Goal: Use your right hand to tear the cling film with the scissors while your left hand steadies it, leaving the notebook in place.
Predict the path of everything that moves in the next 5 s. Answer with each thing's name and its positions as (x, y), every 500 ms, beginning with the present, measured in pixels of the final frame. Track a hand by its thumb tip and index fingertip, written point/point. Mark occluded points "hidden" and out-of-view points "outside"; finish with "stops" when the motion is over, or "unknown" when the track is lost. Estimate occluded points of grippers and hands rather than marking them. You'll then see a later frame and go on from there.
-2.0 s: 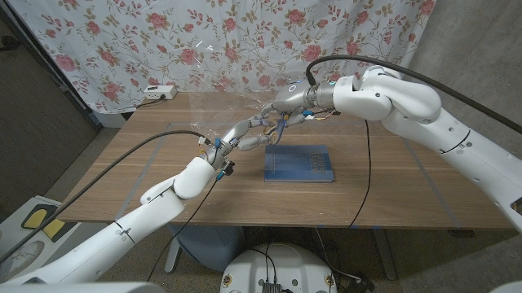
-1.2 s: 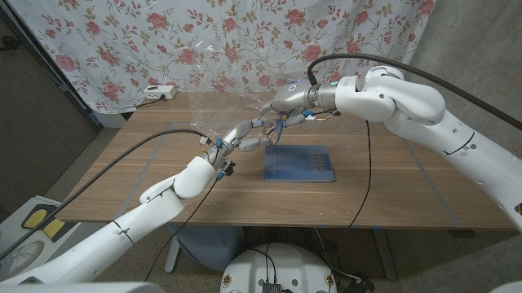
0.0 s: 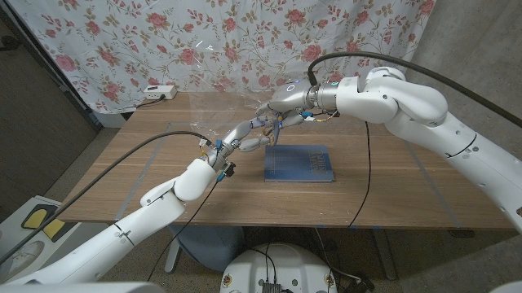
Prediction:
grey-handled scissors: (277, 122) (278, 122) (278, 122) (278, 122) (279, 122) (279, 122) (277, 123) (274, 124) (271, 124) (269, 124) (265, 125)
left robot hand: (271, 140)/(273, 123) (272, 140)/(274, 123) (273, 141)/(275, 123) (274, 141)/(276, 123) (276, 142)/(277, 124) (276, 142)/(275, 122) (272, 145)/(272, 125) (269, 144)/(269, 126) (266, 143)/(266, 126) (263, 143)/(262, 126) (259, 143)/(259, 128)
right robot hand: (281, 125)/(257, 116) (281, 126)/(257, 116) (281, 126)/(257, 115) (281, 127)/(257, 115) (283, 126)/(259, 114) (283, 126)/(259, 113) (279, 129)/(256, 118) stops

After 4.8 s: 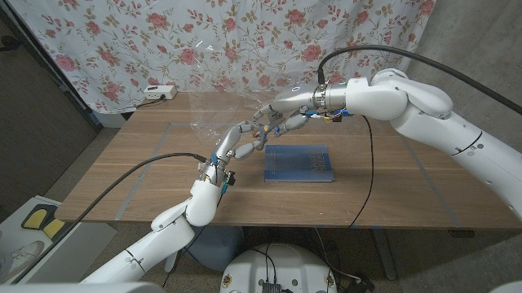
grey-handled scissors: (268, 125) (262, 125) (256, 125) (252, 126) (250, 127) (250, 128) (254, 129) (257, 131) (259, 133) (257, 135) (253, 136)
left robot hand: (260, 143)/(260, 127) (258, 142)/(258, 129) (255, 142)/(257, 132) (253, 141)/(256, 134) (254, 141)/(257, 135) (255, 142)/(259, 137) (256, 147)/(262, 141) (259, 151)/(266, 145) (262, 153)/(269, 147) (262, 153)/(268, 148) (261, 149)/(267, 151)
right robot hand: (275, 134)/(253, 120) (279, 128)/(262, 107) (283, 122)/(272, 95) (287, 117)/(281, 84) (289, 114)/(287, 81) (291, 111)/(292, 79) (292, 109)/(295, 77) (294, 107)/(298, 76) stops

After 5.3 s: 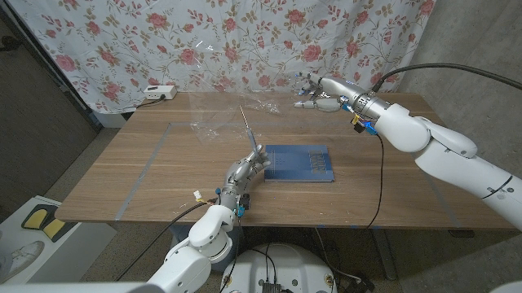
grey-handled scissors: (252, 138) (246, 139) (238, 142) (235, 141) (234, 141) (236, 143) (238, 143) (239, 146) (240, 148) stops
left robot hand: (260, 146)/(267, 154) (255, 145)/(264, 155) (249, 144)/(259, 157) (244, 139)/(255, 158) (239, 134)/(252, 157) (240, 132)/(253, 160) (242, 133)/(254, 162) (243, 137)/(254, 166) (244, 139)/(255, 167) (246, 140)/(255, 168) (248, 141)/(254, 169)
right robot hand: (294, 104)/(299, 74) (294, 105)/(299, 74) (293, 104)/(298, 74) (293, 103)/(298, 73) (295, 102)/(299, 71) (294, 100)/(299, 69) (296, 99)/(302, 70) (298, 102)/(307, 75) (293, 103)/(304, 79) (288, 106)/(297, 81) (281, 110)/(291, 82)

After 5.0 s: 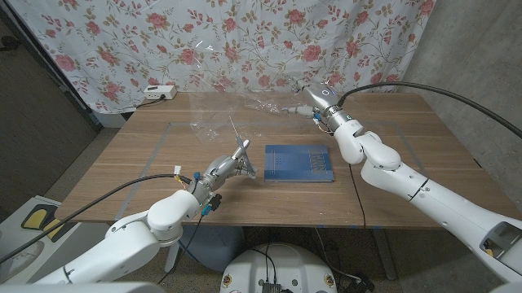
grey-handled scissors: (243, 150) (243, 150) (241, 150) (241, 150) (241, 151) (241, 152) (241, 153) (242, 153) (244, 153) (246, 154) (253, 154)
left robot hand: (248, 141)/(254, 169) (248, 141)/(254, 169) (245, 141)/(254, 170) (245, 142)/(254, 171) (245, 143)/(254, 172) (246, 144)/(254, 172) (246, 144)/(254, 172) (247, 145)/(255, 173) (248, 145)/(257, 173) (251, 144)/(259, 172) (257, 144)/(264, 173)
right robot hand: (281, 110)/(291, 82) (277, 112)/(289, 84) (277, 112)/(288, 86) (278, 116)/(290, 89) (277, 120)/(288, 92) (279, 120)/(287, 94) (280, 121)/(286, 96) (288, 119)/(289, 97) (291, 114)/(291, 99) (291, 106)/(289, 98) (292, 104)/(291, 97)

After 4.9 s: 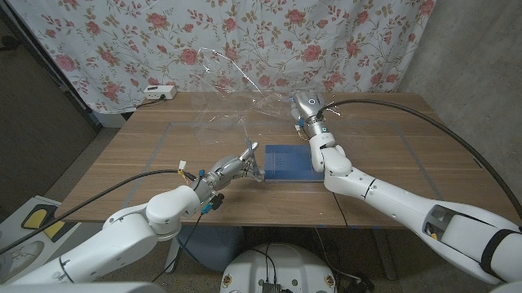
grey-handled scissors: (252, 154) (257, 154) (260, 154) (263, 154) (263, 154) (265, 154) (266, 154) stops
left robot hand: (256, 143)/(263, 173) (262, 145)/(268, 173) (265, 145)/(272, 174) (268, 145)/(273, 175) (269, 146)/(274, 176) (270, 146)/(275, 176) (271, 145)/(277, 176) (272, 146)/(277, 177) stops
right robot hand: (292, 104)/(291, 97) (290, 105)/(289, 98) (289, 106)/(285, 98) (287, 109)/(281, 100) (286, 112)/(281, 104) (289, 116)/(284, 109) (290, 118)/(285, 112) (290, 120)/(286, 114) (289, 122)/(286, 116) stops

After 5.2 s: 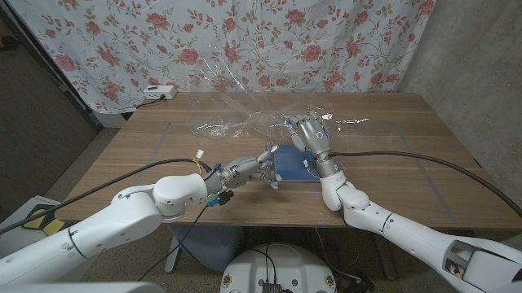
left robot hand: (277, 146)/(280, 177) (277, 146)/(280, 178) (277, 146)/(281, 178) (277, 147)/(281, 178) (277, 148)/(281, 178) (277, 148)/(281, 178) (278, 148)/(282, 178) (281, 153)/(282, 178) (282, 158)/(282, 177) stops

